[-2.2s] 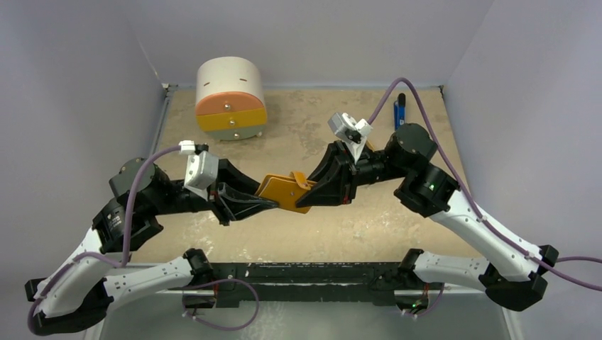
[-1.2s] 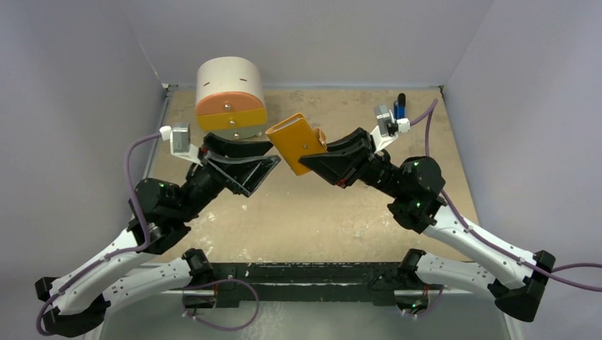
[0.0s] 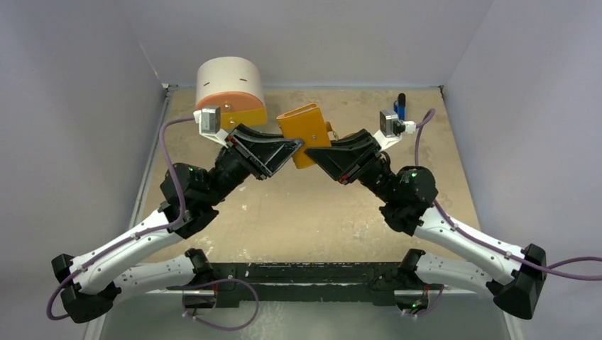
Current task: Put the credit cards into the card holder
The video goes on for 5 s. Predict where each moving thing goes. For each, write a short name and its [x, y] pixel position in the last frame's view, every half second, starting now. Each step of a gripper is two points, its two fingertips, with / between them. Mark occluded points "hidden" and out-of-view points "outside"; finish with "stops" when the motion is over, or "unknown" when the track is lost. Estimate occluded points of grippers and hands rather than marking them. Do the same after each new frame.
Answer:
orange card holder: [306, 136] [304, 135] [292, 136] [248, 147] [271, 161] [285, 168] stops
robot's left gripper: [302, 136]/[302, 140] [303, 139]/[304, 141] [295, 139]/[296, 140] [248, 151]/[250, 150] [274, 169]/[277, 169] [283, 169]/[285, 169] stops
robot's right gripper: [307, 146]/[306, 144] [305, 145]/[304, 143] [305, 159]/[307, 144] [343, 139]/[367, 136] [311, 160]/[328, 152] [306, 168]/[314, 164] [310, 164]/[316, 162] [310, 164]/[313, 163] stops

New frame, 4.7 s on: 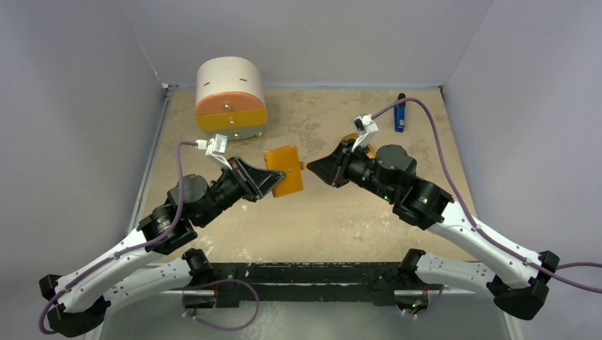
robot's right gripper: [308, 163]/[310, 163] [308, 163]/[311, 162] [309, 164]/[309, 164] [309, 163]/[309, 163] [307, 160]/[307, 160] [303, 165]/[303, 165] stops

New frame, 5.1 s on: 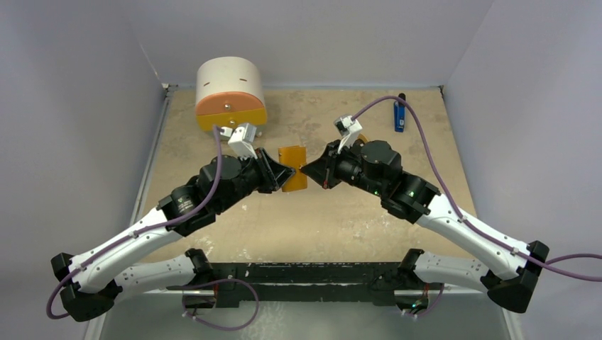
robot's right gripper: [301, 168]/[301, 168] [300, 169]/[300, 169] [298, 170]/[298, 170] [298, 171]/[298, 171] [297, 169]/[297, 169] [296, 169]/[296, 169] [290, 176]/[300, 170] [327, 185]/[338, 165] [319, 195]/[326, 174] [309, 190]/[310, 174] [303, 187]/[303, 183]

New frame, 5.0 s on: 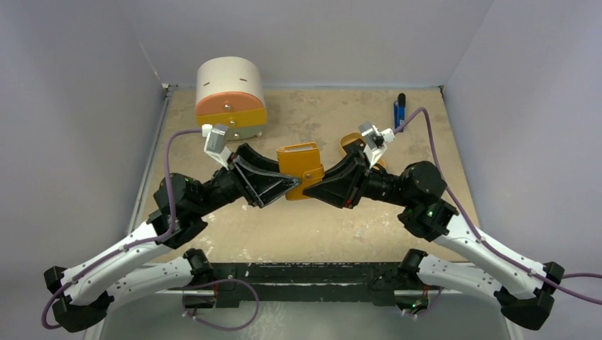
robot's left gripper: [300, 169]/[300, 177] [297, 165]/[299, 172] [302, 168]/[304, 173] [301, 172]/[302, 174] [297, 172]/[297, 175] [278, 164]/[285, 173] [212, 174]/[234, 165] [212, 183]/[235, 175] [213, 188]/[235, 181] [212, 188]/[237, 181] [212, 178]/[239, 170]
robot's right gripper: [303, 187]/[303, 184] [301, 183]/[301, 180] [299, 181]/[300, 178] [300, 185]/[301, 179] [300, 185]/[300, 176] [302, 179]/[302, 178] [305, 180]/[307, 179] [291, 180]/[293, 180] [288, 171]/[292, 174] [300, 171]/[316, 181] [353, 145]/[379, 148]

